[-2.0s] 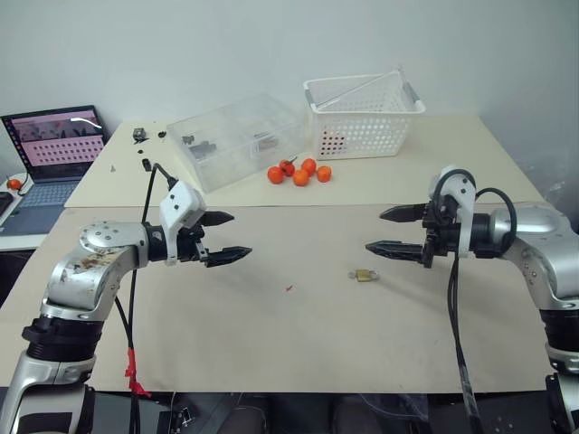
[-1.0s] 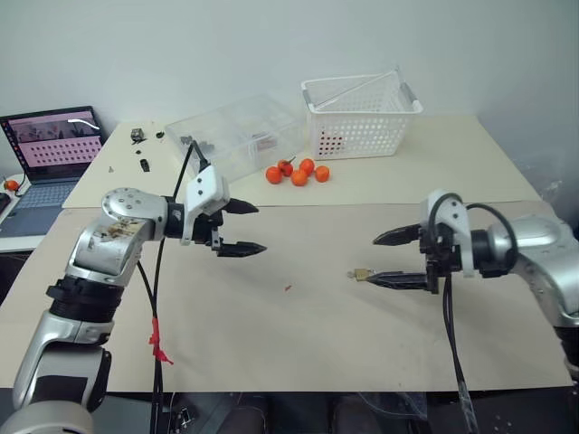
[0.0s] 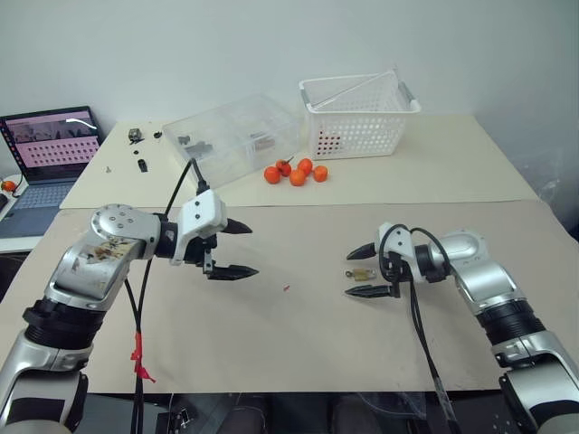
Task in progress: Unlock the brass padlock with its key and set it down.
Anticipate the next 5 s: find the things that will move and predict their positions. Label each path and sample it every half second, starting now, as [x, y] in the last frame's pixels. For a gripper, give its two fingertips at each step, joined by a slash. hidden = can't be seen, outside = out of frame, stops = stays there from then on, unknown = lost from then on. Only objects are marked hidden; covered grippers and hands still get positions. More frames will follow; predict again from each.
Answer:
brass padlock: [363, 275] [363, 275] [362, 274] [360, 272] [352, 244] [342, 255] [334, 246] [334, 241] [334, 237] stops
small silver key: [349, 274] [349, 274] [348, 274] [347, 271] [337, 243] [327, 255] [318, 247] [317, 241] [317, 238] stops
left gripper: [252, 231]/[259, 272] [251, 227]/[258, 268] [250, 226]/[257, 267] [247, 224]/[256, 264] [257, 222]/[271, 256] [274, 245]/[287, 262] [306, 244]/[313, 252] [306, 242]/[314, 248] [306, 238]/[314, 243] [306, 235]/[314, 241] [310, 233]/[318, 238]
right gripper: [346, 259]/[345, 292] [356, 258]/[355, 289] [357, 261]/[356, 291] [356, 267]/[356, 280] [347, 238]/[346, 253] [336, 246]/[337, 263] [327, 238]/[328, 255] [326, 232]/[327, 250] [327, 228]/[328, 246] stops

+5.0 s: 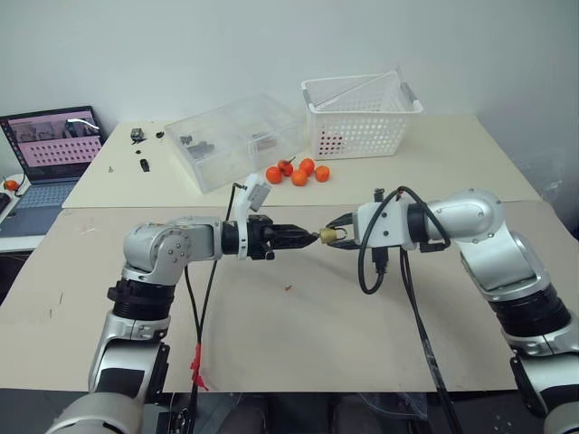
small silver key: [316, 236] hidden hidden hidden [312, 235] [312, 237] [314, 226] [311, 225] hidden hidden hidden
left gripper: [310, 233]/[318, 238] [319, 233]/[320, 235] [321, 231]/[322, 233] [325, 223]/[325, 226] [328, 216]/[321, 224] [333, 216]/[324, 226] [333, 233]/[324, 239] [328, 234]/[320, 240] [327, 225]/[325, 230] stops

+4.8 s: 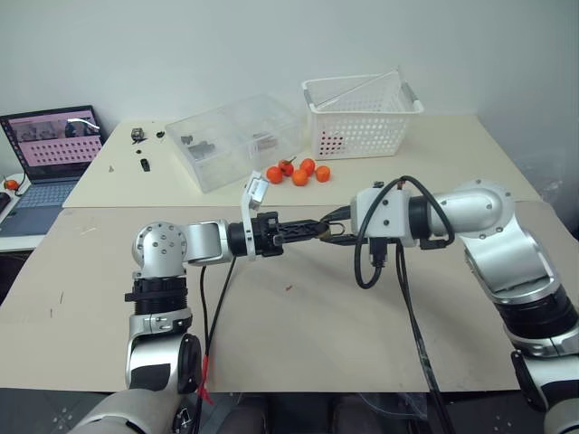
right gripper: [320, 221]/[320, 241] [320, 211]/[320, 249] [329, 222]/[328, 241] [336, 231]/[333, 235] [334, 230]/[332, 233] [333, 226]/[332, 229] [334, 226]/[333, 229] [336, 227]/[334, 230] [335, 217]/[333, 219] [342, 226]/[339, 229] [339, 236]/[337, 239]

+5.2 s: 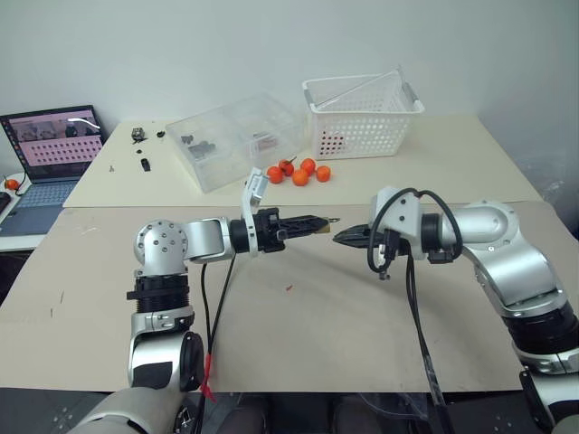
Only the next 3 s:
brass padlock: [324, 224] [321, 222] [310, 234] [296, 250] [302, 288] [303, 295] [302, 296]
left gripper: [329, 222]/[327, 226] [323, 222]/[320, 227] [312, 235]/[309, 239] [299, 250]/[296, 254] [306, 288]/[303, 290] [287, 285]/[282, 288] [260, 273]/[253, 277]
right gripper: [335, 237]/[332, 240] [334, 207]/[331, 210] [338, 216]/[336, 237] [344, 228]/[342, 273] [344, 228]/[339, 273] [344, 223]/[338, 268] [344, 218]/[337, 263]

